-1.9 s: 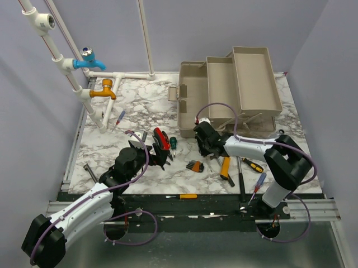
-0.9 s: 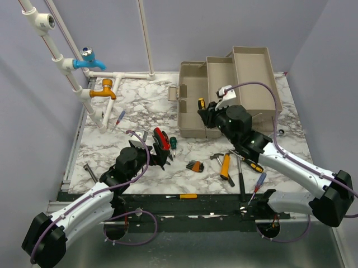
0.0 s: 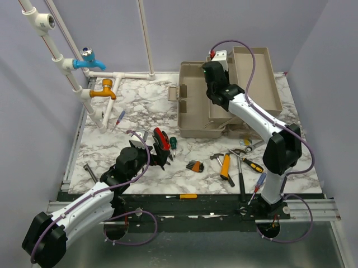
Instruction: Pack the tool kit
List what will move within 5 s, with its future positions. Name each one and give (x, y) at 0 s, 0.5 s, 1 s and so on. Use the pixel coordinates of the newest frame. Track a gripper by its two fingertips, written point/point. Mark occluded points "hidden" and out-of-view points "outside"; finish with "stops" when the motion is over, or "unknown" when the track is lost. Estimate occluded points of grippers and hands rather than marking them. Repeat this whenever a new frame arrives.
robot's right gripper: (223, 81)/(226, 81) (213, 88)/(226, 86) (190, 122)/(207, 116) (190, 162)/(203, 154) (190, 170)/(204, 161) (189, 170)/(203, 158) (190, 168)/(200, 161) (193, 161)/(199, 158) (187, 165)/(203, 156) (186, 169)/(198, 158) (185, 170)/(193, 164)

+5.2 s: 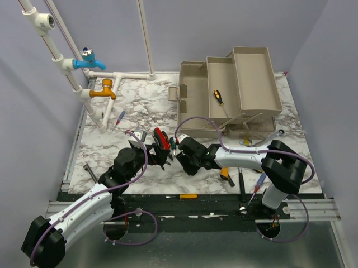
robot's left gripper: (153, 145)/(169, 149) (153, 146)/(169, 150) (153, 146)/(169, 150) (160, 150)/(175, 155) (180, 158)/(185, 158) (187, 162)/(187, 162) (192, 159)/(192, 159) (186, 162)/(186, 162) (181, 152)/(181, 152) (168, 145)/(169, 145) (165, 147)/(166, 147)
robot's right gripper: (186, 169)/(194, 163) (194, 160)/(203, 154) (198, 148)/(201, 146) (196, 154)/(211, 151) (192, 153)/(202, 153) (191, 157)/(200, 157) (190, 154)/(194, 155) (195, 156)/(196, 156) (206, 119)/(207, 119) (217, 87)/(218, 87) (248, 72)/(249, 72)

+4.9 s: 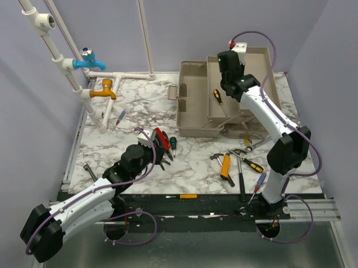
black and grey pliers: (153, 157) (153, 157) (153, 157) (153, 157) (153, 157) (152, 155) (150, 146) (150, 147) (150, 147) (150, 147) (155, 150)
red and black utility knife: (161, 139) (161, 139) (161, 139) (161, 139) (161, 139) (162, 139) (169, 138) stops
stubby green screwdriver: (173, 145) (173, 145) (173, 145) (173, 145) (173, 145) (173, 145) (181, 150) (182, 156) stops
robot's left gripper: (165, 147)/(166, 147) (164, 147)/(166, 147) (163, 147)/(170, 149) (146, 137)/(162, 135) (151, 136)/(164, 133) (152, 140)/(163, 138) (156, 139)/(156, 139) (141, 143)/(154, 140) (135, 143)/(146, 140) (142, 147)/(150, 144) (148, 152)/(155, 149)
robot's right gripper: (237, 76)/(237, 76) (251, 75)/(267, 78) (233, 80)/(252, 82) (205, 110)/(220, 108) (207, 117)/(220, 114) (206, 119)/(220, 116) (194, 130)/(206, 126) (188, 135)/(201, 130) (189, 133)/(202, 128) (191, 131)/(203, 126) (193, 129)/(206, 124)

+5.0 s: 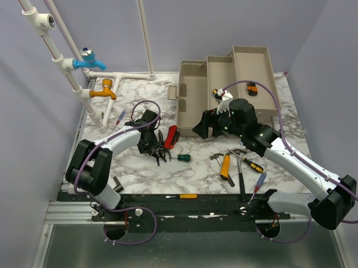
black and grey pliers: (155, 150) (156, 152) (157, 152) (155, 151) (159, 133) (182, 108) (192, 107) (190, 114) stops
red and black utility knife: (171, 137) (171, 137) (172, 136) (171, 136) (171, 136) (171, 136) (171, 136) (171, 136) (171, 136) (171, 136) (172, 129)
robot's left gripper: (149, 152)/(155, 149) (149, 156)/(156, 151) (153, 154)/(154, 152) (144, 154)/(146, 152) (147, 130)/(149, 129) (172, 92)/(174, 91) (185, 104)/(187, 103) (176, 107)/(192, 103) (154, 125)/(169, 123) (161, 139)/(175, 139) (168, 139)/(178, 140)
robot's right gripper: (193, 129)/(206, 124) (194, 130)/(207, 124) (194, 130)/(207, 124) (194, 129)/(207, 124) (203, 121)/(218, 118) (231, 107)/(247, 110) (233, 107)/(250, 111) (231, 109)/(247, 112) (223, 112)/(240, 114) stops

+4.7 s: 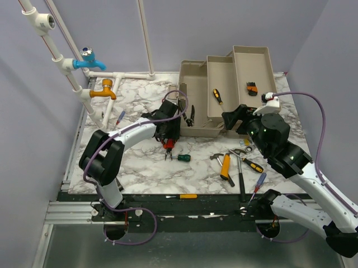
red and black utility knife: (171, 136) (173, 125) (174, 115) (176, 104) (190, 109) (201, 114) (204, 117) stops
orange-handled needle-nose pliers: (168, 145) (168, 145) (168, 146) (168, 147) (168, 147) (168, 147) (168, 147) (167, 147) (166, 149) (165, 150) (166, 136)
robot's left gripper: (166, 137)/(177, 138) (170, 140)/(175, 140) (162, 131)/(167, 131) (174, 108)/(179, 109) (191, 105)/(195, 105) (186, 107)/(199, 108) (160, 120)/(175, 119) (153, 135)/(164, 133) (156, 142)/(164, 140) (161, 142)/(161, 142) (159, 131)/(160, 131)
robot's right gripper: (224, 112)/(240, 114) (224, 112)/(240, 114) (224, 112)/(241, 114) (224, 113)/(241, 114) (225, 113)/(241, 115) (224, 114)/(241, 115) (219, 117)/(235, 117) (203, 131)/(217, 132) (201, 133)/(215, 133) (206, 131)/(220, 132) (217, 128)/(231, 129)

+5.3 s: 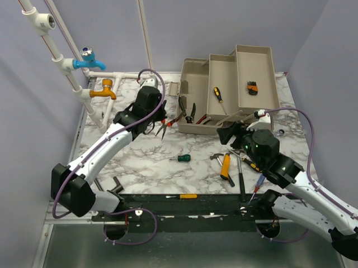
orange-handled needle-nose pliers: (169, 121) (186, 103) (199, 105) (202, 114) stops
orange utility knife: (225, 166) (225, 166) (225, 166) (225, 166) (225, 166) (225, 166) (225, 166) (224, 165) (217, 133) (214, 97) hidden
robot's left gripper: (163, 112)/(164, 112) (182, 94)/(182, 94) (195, 98)/(197, 98) (177, 100)/(194, 98) (154, 128)/(171, 126) (157, 139)/(173, 142) stops
robot's right gripper: (219, 128)/(233, 129) (221, 126)/(236, 127) (218, 123)/(234, 124) (213, 123)/(228, 123) (210, 129)/(226, 130) (215, 146)/(232, 150) (219, 168)/(233, 173) (221, 166)/(226, 168) (215, 134)/(220, 136) (211, 98)/(217, 98) (220, 94)/(227, 93)

